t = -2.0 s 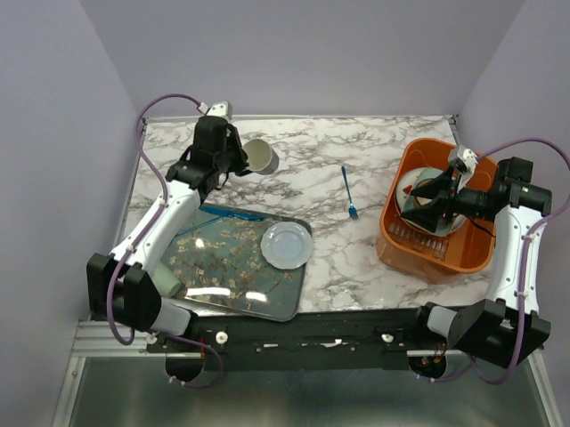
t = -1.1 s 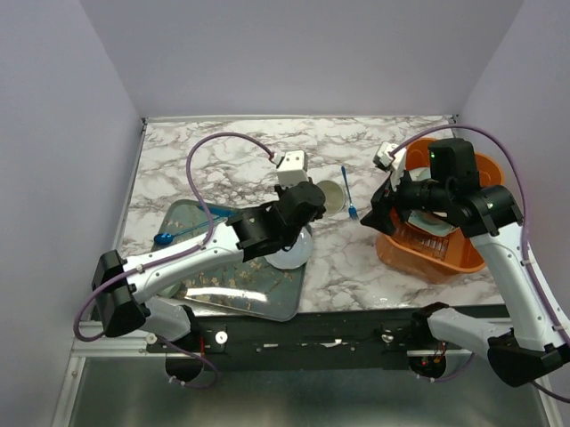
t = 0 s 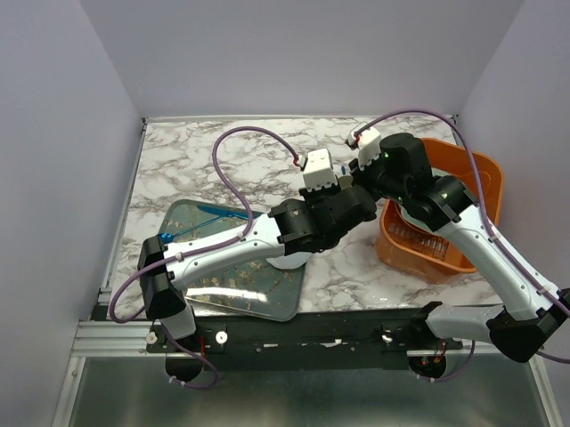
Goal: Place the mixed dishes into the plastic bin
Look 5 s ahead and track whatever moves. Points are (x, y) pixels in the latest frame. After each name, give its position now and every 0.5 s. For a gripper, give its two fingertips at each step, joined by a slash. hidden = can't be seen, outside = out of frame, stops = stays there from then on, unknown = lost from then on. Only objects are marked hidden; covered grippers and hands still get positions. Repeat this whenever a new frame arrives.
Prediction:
dark green mug with cream interior: (349, 189) (356, 191) (385, 196) (429, 210) (453, 225) (468, 232) (478, 235) (476, 238) (465, 247) (454, 249) (451, 249)
robot's left gripper: (331, 194)/(331, 194) (319, 192)/(342, 186) (291, 187)/(324, 192) (248, 189)/(280, 195) (234, 202)/(267, 214) (225, 203)/(258, 215) (223, 202)/(255, 212) stops
robot's right gripper: (354, 182)/(358, 180) (359, 185)/(359, 185) (397, 184)/(397, 184) (444, 204)/(444, 204) (472, 221)/(472, 221) (488, 231)/(488, 231) (496, 227)/(496, 227) (490, 229)/(490, 229) (472, 244)/(472, 244) (461, 248)/(466, 247) (458, 245)/(472, 240)

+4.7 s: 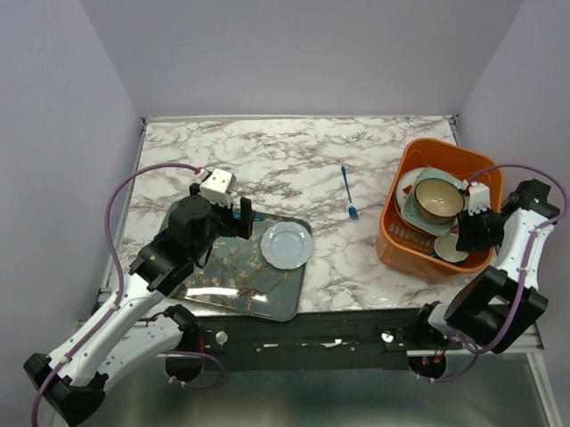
robot's left gripper: (223, 201)/(254, 211) (222, 201)/(253, 210) (220, 199)/(251, 208) (213, 194)/(244, 200) (209, 192)/(240, 197) (203, 195)/(234, 197) (200, 196)/(231, 196) (191, 192)/(224, 193) (189, 197)/(222, 198) stops
robot's right gripper: (458, 248)/(466, 245) (463, 239)/(480, 233) (476, 215)/(500, 205) (446, 193)/(472, 178) (386, 193)/(404, 171) (369, 175)/(391, 154) (381, 162)/(411, 149) (383, 161)/(413, 150) stops

